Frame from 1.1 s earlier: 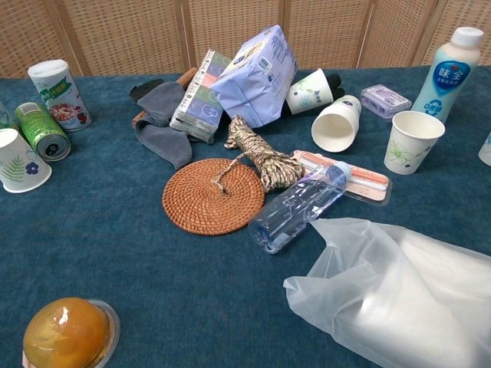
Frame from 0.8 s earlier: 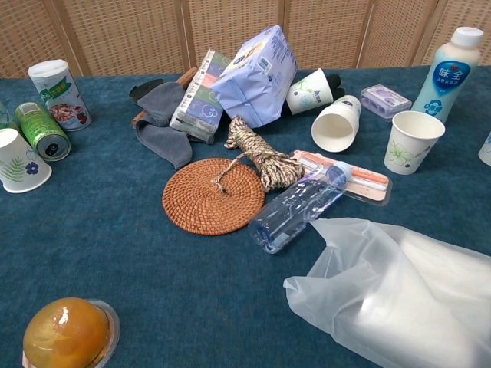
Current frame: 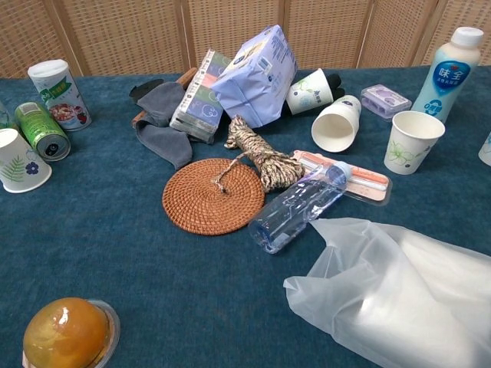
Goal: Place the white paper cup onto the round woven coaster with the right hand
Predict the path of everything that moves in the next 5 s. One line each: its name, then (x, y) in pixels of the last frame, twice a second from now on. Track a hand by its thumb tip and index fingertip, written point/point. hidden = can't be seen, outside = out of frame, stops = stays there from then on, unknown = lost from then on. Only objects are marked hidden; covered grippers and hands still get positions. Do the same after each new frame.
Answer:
white paper cup with green flower print: (412, 142) (412, 142) (412, 142) (412, 142) (411, 140) (415, 140) (402, 123) (341, 122) (256, 142) (221, 169) (213, 184)
right robot hand: outside (460, 164)/(424, 61) (407, 169)/(372, 87) (406, 162)/(374, 93) (409, 155)/(382, 101) (413, 149)/(391, 110) (402, 129)/(380, 92) (341, 131)/(317, 87) (255, 152)/(228, 103) (219, 178)/(194, 130) (214, 196)/(188, 151)

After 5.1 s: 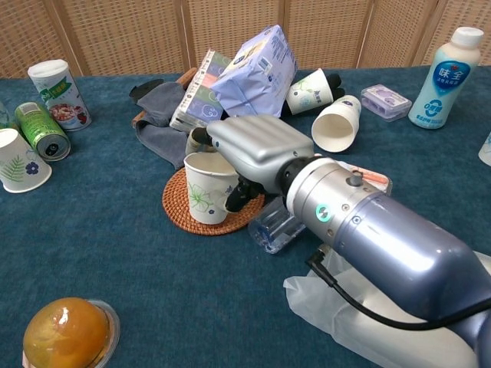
white paper cup with green flower print: (213, 187) (213, 177) (221, 167) (222, 164) (218, 168) (215, 168) (205, 172) (198, 174) stops
right robot hand: (214, 199)/(188, 155) (213, 185)/(192, 146) (222, 168)/(202, 135) (224, 165)/(204, 131) (220, 173)/(198, 136) (218, 177)/(193, 138) (216, 186)/(183, 134) (218, 187)/(180, 125) (256, 145)/(215, 69) (367, 94)/(366, 21) outside

